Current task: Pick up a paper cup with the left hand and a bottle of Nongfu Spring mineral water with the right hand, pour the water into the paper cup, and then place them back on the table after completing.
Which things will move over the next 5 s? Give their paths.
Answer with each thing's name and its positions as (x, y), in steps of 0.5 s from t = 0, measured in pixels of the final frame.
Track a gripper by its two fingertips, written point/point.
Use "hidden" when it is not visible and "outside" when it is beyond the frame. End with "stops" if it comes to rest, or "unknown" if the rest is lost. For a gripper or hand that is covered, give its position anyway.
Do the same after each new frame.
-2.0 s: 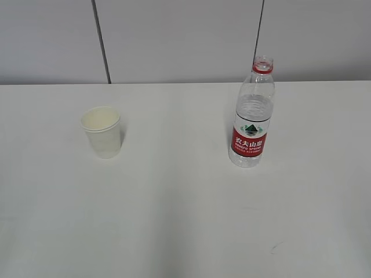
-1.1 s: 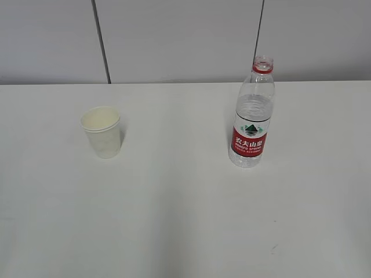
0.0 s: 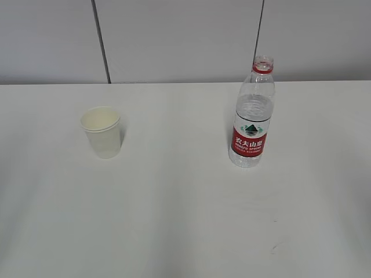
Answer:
white paper cup: (103, 133) (103, 133) (103, 133) (103, 133) (103, 133) (103, 133) (103, 133) (104, 131) (106, 130) (104, 130) (113, 133)
robot's left gripper: outside outside outside (4, 113)/(18, 115) (19, 157)/(33, 159) (38, 165)/(52, 168) (66, 153)/(90, 160) (95, 140)/(119, 146) (100, 130)/(124, 135) (104, 130)/(122, 134) (114, 132)/(130, 138)
robot's right gripper: outside outside outside outside outside (358, 100)/outside (355, 85)/outside (357, 79)/outside (358, 76)/outside (359, 75)/outside (355, 80)/outside

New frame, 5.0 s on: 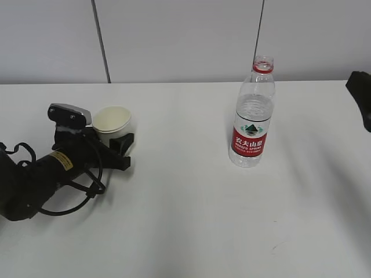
white paper cup: (113, 133) (117, 134) (118, 134) (118, 134) (118, 134) (118, 135) (122, 137) (135, 143) (153, 151) (156, 153) (160, 150)
clear water bottle with red label: (253, 115) (253, 115) (253, 115) (253, 114) (252, 112) (253, 110) (253, 110) (253, 110) (252, 111) (251, 111) (247, 109)
robot's left gripper: (114, 132)/(130, 138) (117, 133)/(134, 139) (118, 134)/(134, 140) (118, 134)/(134, 140) (118, 134)/(134, 140) (119, 134)/(135, 140) (122, 135)/(138, 142) (136, 142)/(151, 150) (156, 150)/(169, 160) (158, 152)/(172, 162) (160, 151)/(174, 160)
robot's right gripper: (355, 80)/outside (313, 108)/(348, 102) (272, 128)/(302, 121) (252, 130)/(278, 124) (239, 126)/(263, 119) (234, 117)/(258, 109) (236, 117)/(254, 110) (237, 116)/(253, 111) (237, 117)/(253, 111) (236, 119)/(252, 111) (235, 120)/(251, 109)

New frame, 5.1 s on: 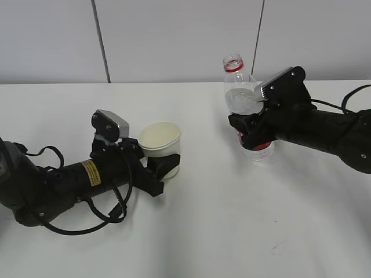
white paper cup: (161, 150) (169, 140) (173, 131) (174, 132) (176, 125) (177, 124) (177, 125) stops
clear water bottle with red label: (246, 109) (244, 104) (240, 96) (239, 87) (237, 81) (236, 79) (235, 78) (235, 78) (234, 78) (233, 78) (232, 75)
robot's left gripper: (162, 150)/(176, 159) (173, 140)/(186, 150) (177, 131)/(190, 141) (178, 132)/(190, 141) (180, 124)/(193, 134) (181, 124)/(194, 134) (181, 125)/(194, 134) (181, 125)/(194, 134) (181, 127)/(193, 136) stops
robot's right gripper: (234, 120)/(250, 108) (231, 118)/(245, 103) (230, 106)/(241, 88) (231, 100)/(240, 80) (232, 92)/(239, 71) (230, 92)/(235, 70) (232, 87)/(237, 65) (233, 88)/(236, 65) (233, 88)/(236, 65) (229, 88)/(231, 65) (229, 85)/(230, 62)

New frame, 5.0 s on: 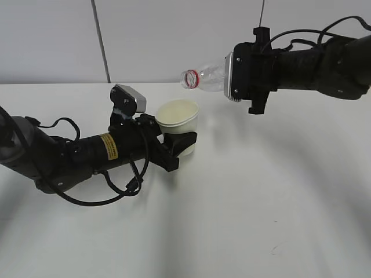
robot's right gripper: (229, 84)/(230, 61) (230, 79)/(231, 56) (232, 79)/(231, 56) (232, 79)/(231, 57) (233, 79)/(231, 57) (232, 78)/(230, 55) stops

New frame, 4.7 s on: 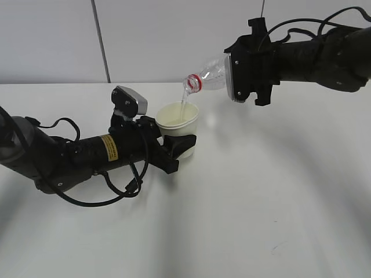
white paper cup: (177, 130) (177, 130) (176, 130) (176, 130) (174, 131) (169, 131) (161, 128) (153, 124) (129, 122) (115, 119) (114, 119)
clear water bottle with red label: (233, 70) (233, 70) (233, 73) (234, 76) (235, 75) (240, 73) (251, 74) (257, 77) (253, 77) stops
robot's left gripper: (180, 130)/(192, 139) (180, 130)/(192, 139) (180, 130)/(192, 140) (179, 129)/(192, 139) (178, 130)/(191, 139) (167, 129)/(180, 137) (162, 127)/(175, 135) (154, 124)/(167, 132) (129, 121)/(143, 127) (115, 119)/(129, 124) (115, 121)/(130, 125)
robot's right gripper: (232, 75)/(230, 52) (232, 75)/(230, 52) (232, 75)/(231, 52) (233, 84)/(233, 61) (230, 85)/(236, 63) (229, 84)/(241, 66) (235, 83)/(249, 71) (243, 86)/(259, 78) (238, 85)/(253, 78) stops

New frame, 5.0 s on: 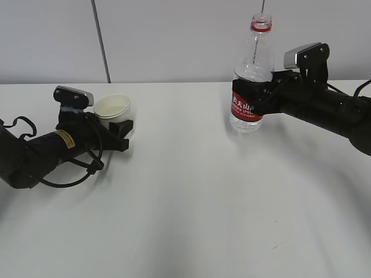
clear water bottle with red label: (253, 76) (253, 76) (253, 75) (252, 80) (252, 86) (252, 93) (253, 99) (252, 100) (251, 101) stops
robot's left gripper: (115, 121)/(130, 125) (114, 122)/(132, 128) (109, 121)/(131, 127) (102, 124)/(125, 130) (98, 126)/(121, 132) (95, 131)/(118, 137) (95, 132)/(118, 138) (95, 128)/(118, 134) stops
robot's right gripper: (238, 84)/(253, 77) (238, 84)/(253, 77) (238, 84)/(253, 77) (239, 84)/(254, 77) (238, 101)/(252, 95) (237, 105)/(252, 99) (239, 104)/(254, 99) (233, 112)/(255, 104) (236, 115)/(258, 107) (243, 124)/(265, 115) (254, 137)/(277, 127)

